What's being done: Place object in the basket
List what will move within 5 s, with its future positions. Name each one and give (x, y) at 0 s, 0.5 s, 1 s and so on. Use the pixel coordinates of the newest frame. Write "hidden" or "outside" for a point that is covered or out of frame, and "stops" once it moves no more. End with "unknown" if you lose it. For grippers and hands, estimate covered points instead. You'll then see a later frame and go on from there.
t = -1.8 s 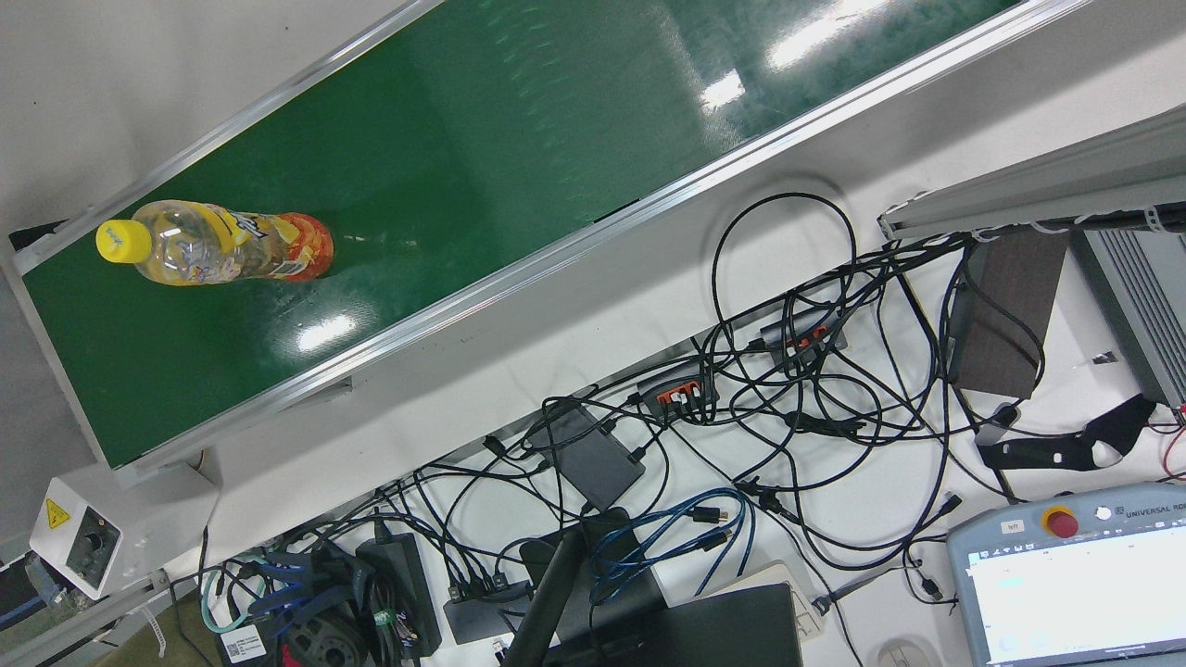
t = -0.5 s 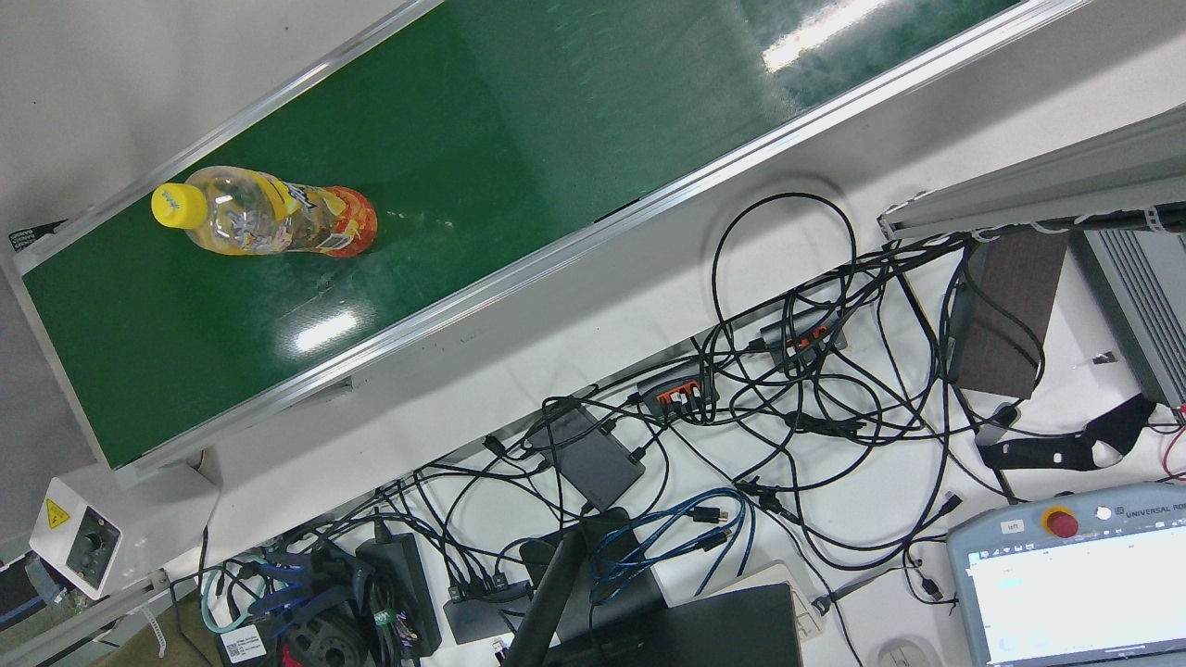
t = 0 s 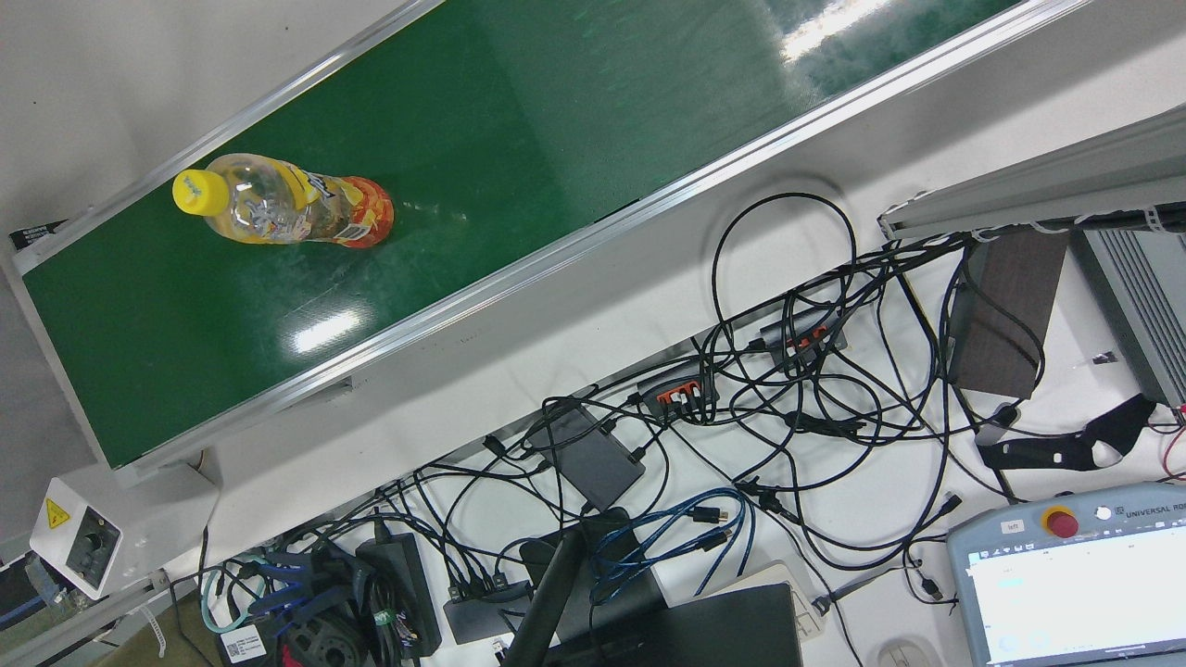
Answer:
iced tea bottle with yellow cap: (284, 202) (303, 190) (323, 177) (343, 165) (365, 153) (388, 139) (411, 125) (434, 111) (459, 96) (483, 83) (508, 69)

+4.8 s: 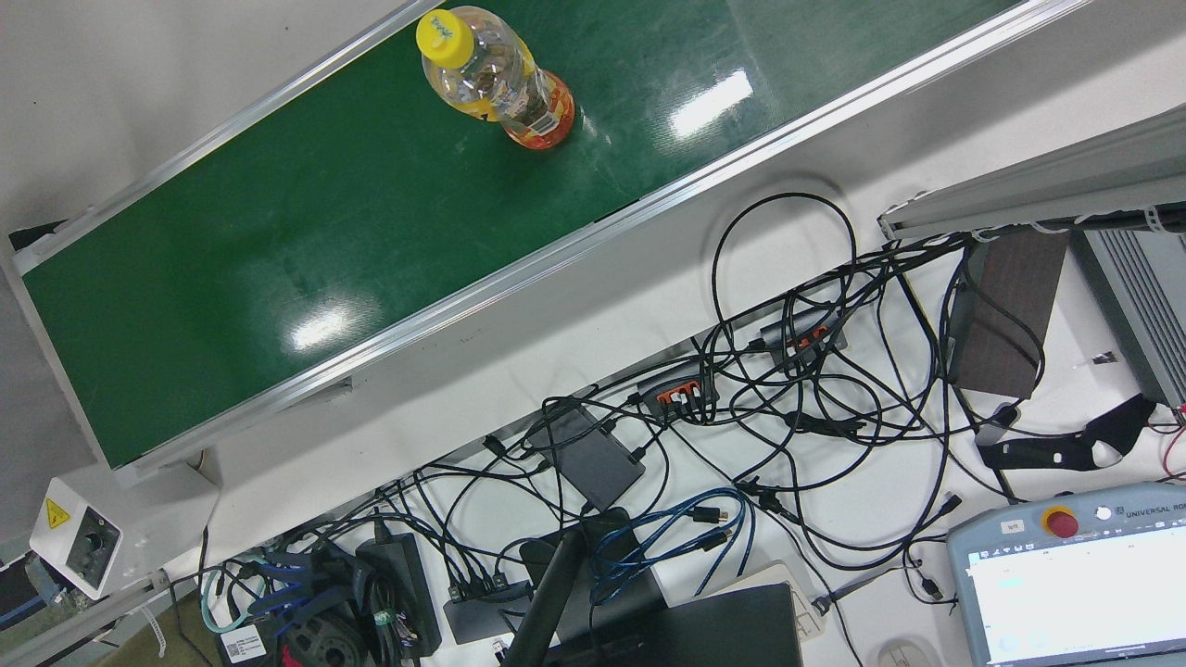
iced tea bottle with yellow cap: (495, 76) (521, 62) (547, 48) (572, 34) (597, 20) (623, 6) (649, 4) (676, 2) (702, 0) (730, 0) (743, 0)

